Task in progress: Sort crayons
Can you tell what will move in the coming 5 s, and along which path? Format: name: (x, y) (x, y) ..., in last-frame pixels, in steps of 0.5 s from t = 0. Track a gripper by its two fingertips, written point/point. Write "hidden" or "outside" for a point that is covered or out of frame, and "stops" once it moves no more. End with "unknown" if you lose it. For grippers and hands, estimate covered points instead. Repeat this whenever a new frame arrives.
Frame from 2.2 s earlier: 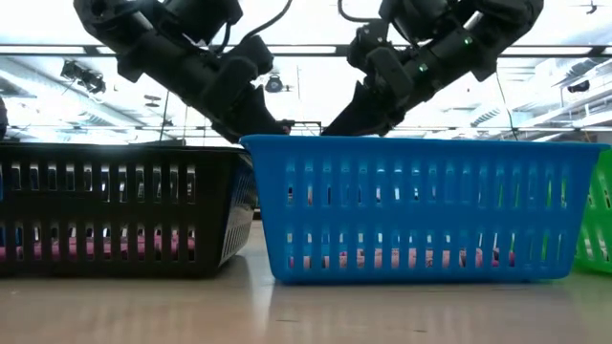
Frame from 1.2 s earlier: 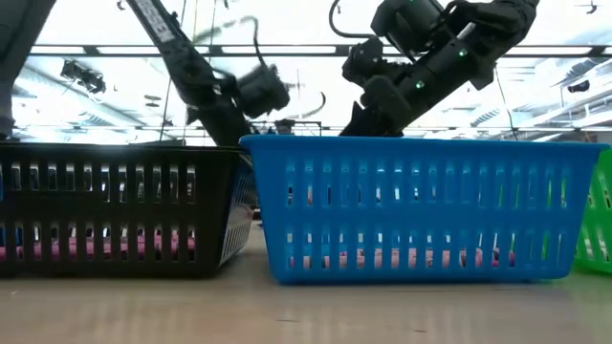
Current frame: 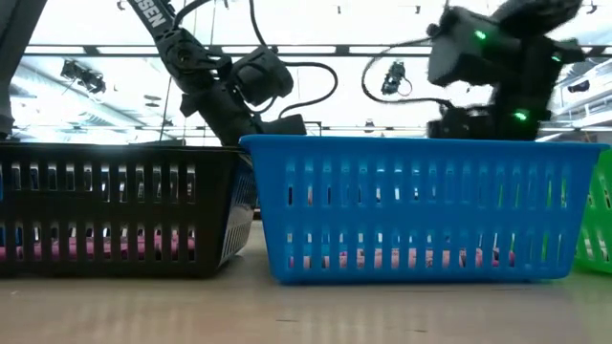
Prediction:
robot's left gripper: (296, 213)/(302, 214) (296, 214)/(302, 213) (298, 205)/(301, 205) (283, 167)/(282, 167) (276, 155)/(274, 155) (270, 163)/(267, 163) (265, 167)/(262, 168) (267, 148)/(257, 144) (267, 137)/(258, 128) (268, 128)/(259, 118) (269, 127)/(259, 118)
robot's right gripper: (472, 233)/(471, 231) (470, 237)/(469, 235) (425, 184)/(426, 185) (410, 163)/(418, 169) (428, 187)/(432, 190) (448, 232)/(447, 230) (452, 244)/(451, 243) (414, 216)/(414, 216) (336, 170)/(337, 170) (297, 144)/(297, 144) (284, 137)/(284, 137)

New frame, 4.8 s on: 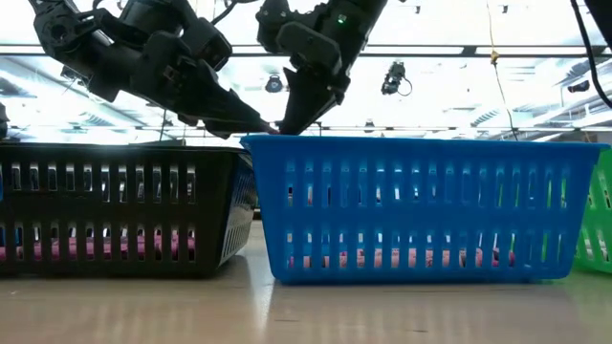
dark pink crayon: (271, 131) (265, 130) (261, 130) (259, 132) (233, 99) (194, 67) (171, 76) (158, 112) (142, 169) (124, 241) (124, 241)
robot's left gripper: (268, 126)/(258, 116) (269, 127)/(259, 118) (266, 125)/(264, 123) (265, 129)/(264, 129) (218, 83)/(215, 80) (172, 46)/(168, 41) (165, 20)/(162, 16) (152, 69)/(149, 65) (148, 137)/(139, 129) (171, 98)/(155, 80) (215, 110)/(208, 106)
robot's right gripper: (286, 139)/(287, 139) (279, 135)/(280, 135) (275, 132)/(275, 132) (295, 105)/(298, 107) (343, 122)/(346, 120) (365, 154)/(368, 150) (359, 150)/(361, 146) (355, 149)/(358, 145) (349, 147)/(352, 144) (367, 183)/(369, 180) (391, 196)/(393, 194)

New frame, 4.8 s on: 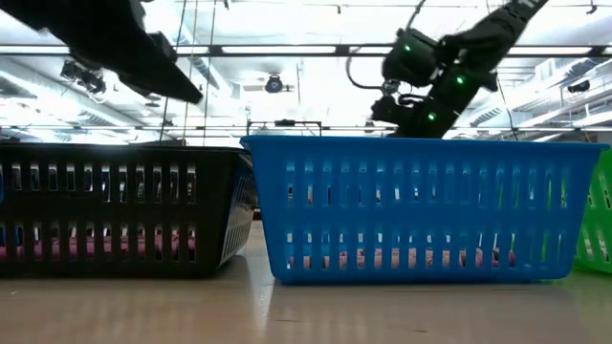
pink crayon: hidden hidden hidden hidden hidden hidden hidden hidden (336, 125) (372, 91) (402, 161)
robot's left gripper: (199, 98)/(189, 88) (226, 121)/(220, 122) (237, 130)/(231, 134) (234, 140)/(228, 145) (232, 144)/(227, 150) (237, 154)/(233, 158) (250, 153)/(249, 154) (257, 144)/(256, 143) (261, 137)/(260, 135) stops
robot's right gripper: (380, 187)/(383, 186) (423, 208)/(425, 206) (420, 201)/(421, 200) (409, 214)/(409, 214) (421, 227)/(421, 227) (413, 207)/(413, 207) (378, 180)/(378, 180) (330, 147)/(330, 147) (327, 124)/(327, 124) (369, 67)/(368, 67) (402, 162)/(401, 164)

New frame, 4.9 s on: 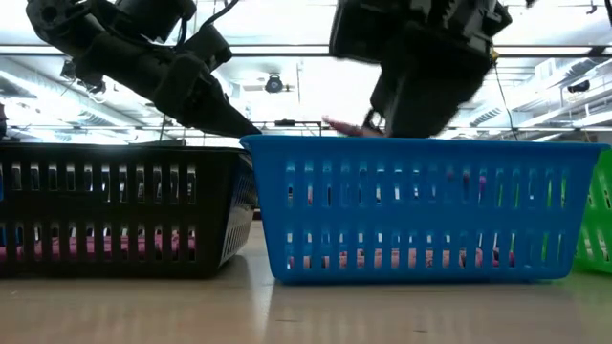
pink crayon: (402, 148) (402, 213) (402, 252) stops
pink crayon: hidden hidden hidden hidden hidden hidden hidden hidden (392, 129) (382, 116) (375, 148)
robot's right gripper: (394, 145)/(394, 146) (413, 148)/(402, 167) (376, 144)/(371, 152) (413, 190)/(414, 190) (441, 211)/(443, 209) (442, 223)/(443, 222) (452, 225)/(452, 225) (440, 202)/(440, 202) (417, 170)/(417, 171) (389, 92)/(388, 93) (406, 147)/(405, 148)

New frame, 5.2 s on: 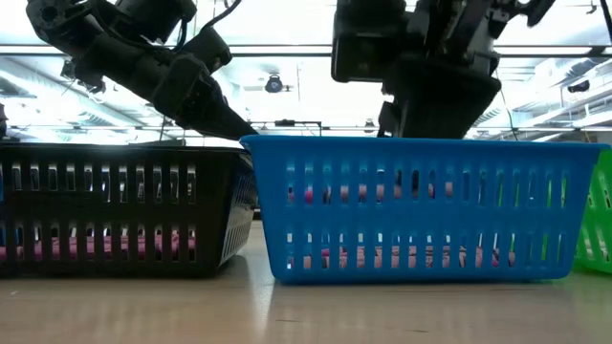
pink crayon: (378, 192) (373, 244) stops
robot's left gripper: (259, 140)/(259, 138) (259, 140)/(258, 138) (259, 141)/(258, 138) (258, 142)/(258, 140) (257, 144)/(256, 141) (256, 146)/(255, 144) (256, 146)/(255, 144) (255, 148)/(254, 146) stops
robot's right gripper: (409, 183)/(408, 185) (383, 136)/(379, 143) (375, 173)/(376, 173) (420, 199)/(422, 198) (424, 214)/(425, 212) (432, 221)/(432, 220) (438, 224)/(438, 224) (425, 206)/(425, 206) (395, 182)/(395, 182) (372, 148)/(372, 148) (371, 88)/(371, 89)

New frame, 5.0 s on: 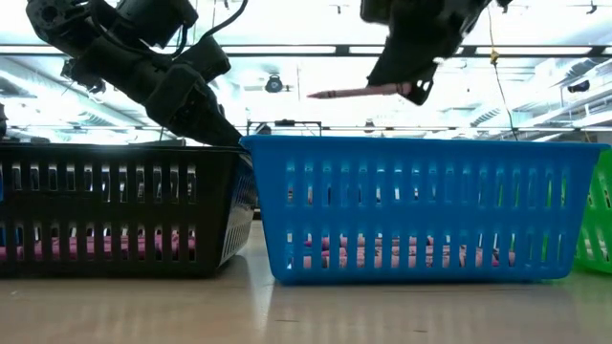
pink crayon: (361, 92) (374, 142) (388, 192) (402, 242) stops
robot's left gripper: (252, 151)/(251, 149) (252, 151)/(251, 149) (252, 151)/(251, 149) (252, 151)/(251, 149) (259, 159)/(260, 157) (291, 192)/(294, 193) (301, 198)/(303, 199) (309, 194)/(311, 195) (282, 191)/(283, 192) (275, 191)/(276, 191) (272, 201)/(271, 201)
robot's right gripper: (371, 88)/(371, 89) (391, 51)/(391, 52) (383, 144)/(383, 145) (388, 142)/(389, 142) (393, 167)/(395, 168) (395, 166)/(397, 167) (400, 184)/(402, 184) (386, 206)/(389, 205) (387, 230)/(391, 229) (389, 228)/(389, 228) (382, 216)/(382, 216)

